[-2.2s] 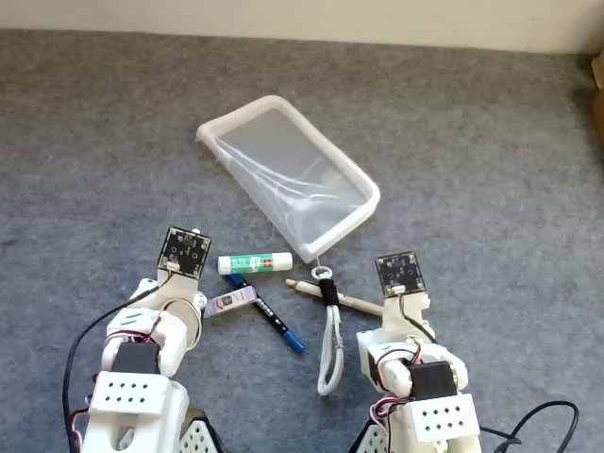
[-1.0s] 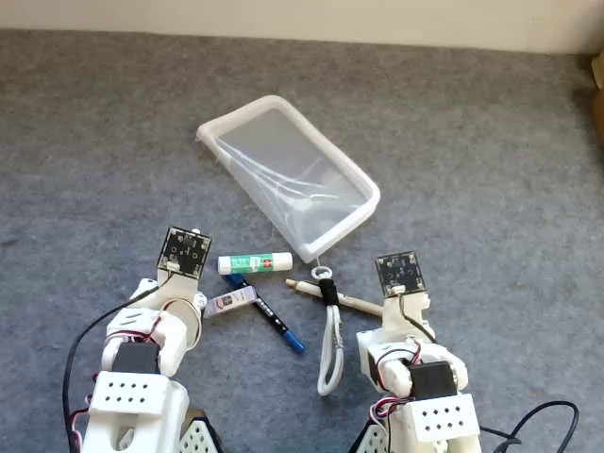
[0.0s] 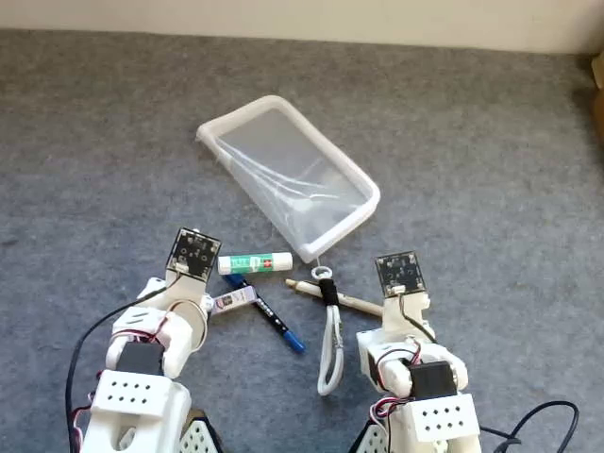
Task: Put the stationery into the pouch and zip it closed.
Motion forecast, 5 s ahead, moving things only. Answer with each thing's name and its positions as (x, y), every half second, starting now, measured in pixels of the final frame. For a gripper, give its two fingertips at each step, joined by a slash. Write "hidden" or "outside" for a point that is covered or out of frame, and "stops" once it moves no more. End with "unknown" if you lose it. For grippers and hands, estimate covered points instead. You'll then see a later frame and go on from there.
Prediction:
left gripper: (186, 289)/(193, 291) (187, 267)/(194, 269) (135, 252)/(142, 252) (117, 248)/(124, 248) (117, 253)/(124, 253) (119, 259)/(126, 259) (121, 266)/(128, 266) (121, 266)/(128, 266) (125, 264)/(134, 265) (136, 259)/(148, 260) (157, 249)/(185, 250)
right gripper: (385, 316)/(393, 314) (385, 316)/(393, 314) (415, 312)/(423, 312) (390, 284)/(402, 280) (363, 281)/(381, 274) (338, 284)/(362, 275) (312, 288)/(343, 276) (317, 293)/(338, 284) (315, 272)/(325, 268) (303, 246)/(313, 241) (285, 246)/(295, 242)

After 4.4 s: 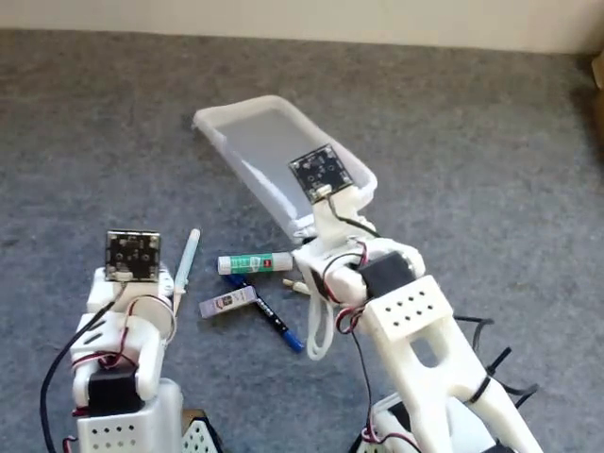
translucent mesh zipper pouch: (285, 164) (279, 170) (273, 177) (268, 180) (265, 179) (264, 179) (265, 181) (253, 186) (249, 186) (251, 191) (254, 195)
left gripper: (131, 261)/(141, 262) (153, 251)/(178, 252) (175, 240)/(215, 242) (191, 236)/(240, 239) (198, 236)/(243, 242) (201, 232)/(236, 237) (198, 226)/(206, 228) (181, 226)/(189, 225) (176, 225)/(186, 225) (172, 225)/(189, 228) (169, 225)/(192, 230)
right gripper: (307, 245)/(316, 241) (289, 246)/(298, 241) (271, 247)/(281, 242) (255, 247)/(265, 242) (247, 246)/(256, 242) (248, 250)/(257, 245) (261, 252)/(271, 247) (291, 240)/(300, 235) (305, 234)/(315, 230) (303, 243)/(312, 238) (300, 253)/(309, 246)

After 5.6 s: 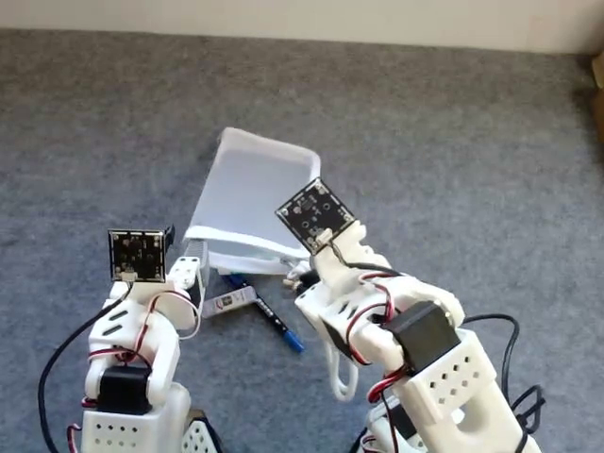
translucent mesh zipper pouch: (256, 201) (250, 203) (244, 209) (238, 216) (231, 216) (223, 207) (205, 210) (193, 212) stops
beige pen: (344, 301) (344, 301) (344, 301) (344, 301) (344, 301) (344, 301) hidden hidden hidden (330, 312) (330, 304)
left gripper: (173, 226)/(197, 234) (173, 227)/(188, 232) (173, 234)/(183, 237) (169, 239)/(178, 242) (160, 229)/(169, 231) (150, 214)/(160, 216) (131, 221)/(141, 222) (120, 226)/(129, 227) stops
right gripper: (297, 280)/(306, 274) (299, 282)/(308, 276) (298, 284)/(310, 276) (304, 282)/(317, 272) (318, 277)/(330, 268) (317, 282)/(331, 272) (304, 285)/(325, 271) (296, 290)/(322, 272) (297, 295)/(322, 278) (301, 291)/(312, 283) (299, 278)/(310, 271)

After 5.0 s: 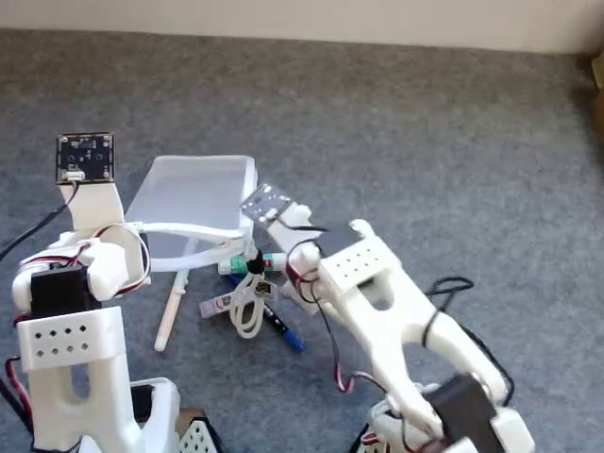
translucent mesh zipper pouch: (192, 212) (200, 208) (221, 199) (225, 185) (225, 185) (225, 185) (225, 186) (225, 187) (224, 186) (215, 183) (196, 177)
beige pen: (330, 304) (346, 276) (346, 248) (322, 212) (275, 173) (256, 148) (238, 155) (233, 169) (221, 178) (206, 180) (189, 176)
left gripper: (123, 227)/(132, 228) (130, 221)/(140, 222) (148, 200)/(158, 201) (154, 181)/(161, 183) (153, 180)/(160, 182) (153, 180)/(160, 182) (153, 180)/(160, 182) (153, 180)/(160, 182) (152, 181)/(160, 183) (142, 182)/(150, 183) (118, 180)/(126, 181)
right gripper: (299, 277)/(310, 270) (325, 243)/(338, 238) (330, 213)/(348, 210) (306, 193)/(327, 190) (261, 157)/(284, 149) (249, 130)/(278, 120) (228, 142)/(251, 133) (221, 156)/(242, 146) (232, 180)/(259, 160) (239, 213)/(269, 183) (234, 256)/(259, 222)

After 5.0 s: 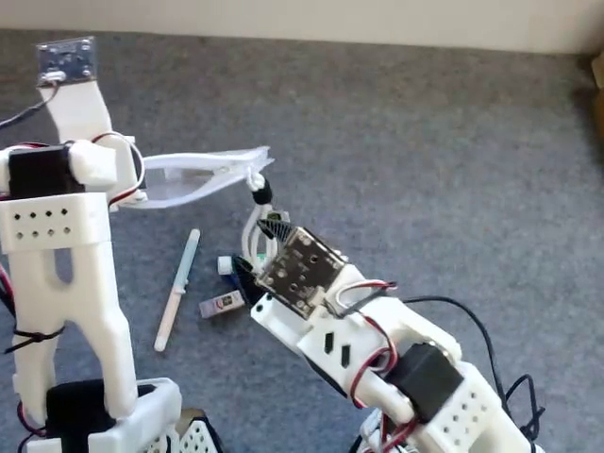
translucent mesh zipper pouch: (196, 177) (165, 174) (138, 171) stops
beige pen: (189, 176) (159, 173) (131, 171) stops
green and white glue stick: (255, 263) (255, 263) hidden hidden hidden (255, 263) hidden hidden hidden (291, 258) hidden
left gripper: (118, 180)/(126, 181) (92, 182)/(99, 182) (73, 184)/(80, 183) stops
right gripper: (234, 256)/(259, 222) (222, 276)/(243, 244) (221, 280)/(243, 249) (226, 277)/(248, 246) (232, 275)/(254, 246) (245, 271)/(268, 244) (261, 260)/(286, 236) (265, 257)/(290, 234) (270, 259)/(292, 239) (275, 257)/(293, 242) (273, 241)/(290, 228)

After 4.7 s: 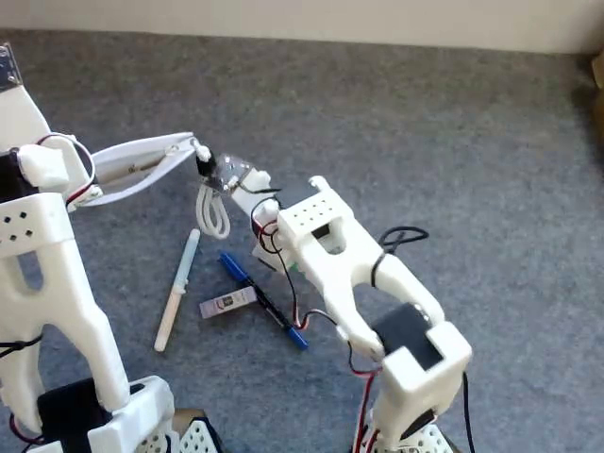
translucent mesh zipper pouch: (134, 169) (135, 170) (186, 169) (191, 168) (192, 168) (192, 168) (193, 174) (193, 171) (193, 168) (192, 167) (187, 168)
beige pen: (128, 169) (129, 170) (179, 164) (186, 171) (188, 171) (188, 171) (191, 176) (190, 173) (190, 170) (190, 169) (184, 170)
green and white glue stick: (291, 258) hidden (281, 200) (269, 159) (210, 159) (207, 147) (198, 151) (183, 161) (167, 171) (164, 173) (160, 173)
left gripper: (71, 184)/(78, 183) (71, 184)/(78, 183) (121, 173)/(128, 174) (127, 169)/(135, 170) (127, 169)/(135, 170) (127, 169)/(135, 170) (128, 170)/(136, 171) (128, 169)/(136, 170) (128, 169)/(136, 170) (128, 169)/(135, 170) (121, 170)/(128, 171)
right gripper: (277, 255)/(293, 242) (270, 232)/(287, 219) (267, 196)/(287, 186) (250, 157)/(282, 149) (192, 156)/(223, 143) (187, 145)/(223, 133) (180, 146)/(213, 137) (188, 146)/(218, 133) (197, 145)/(223, 128) (210, 157)/(236, 138) (217, 210)/(240, 190)

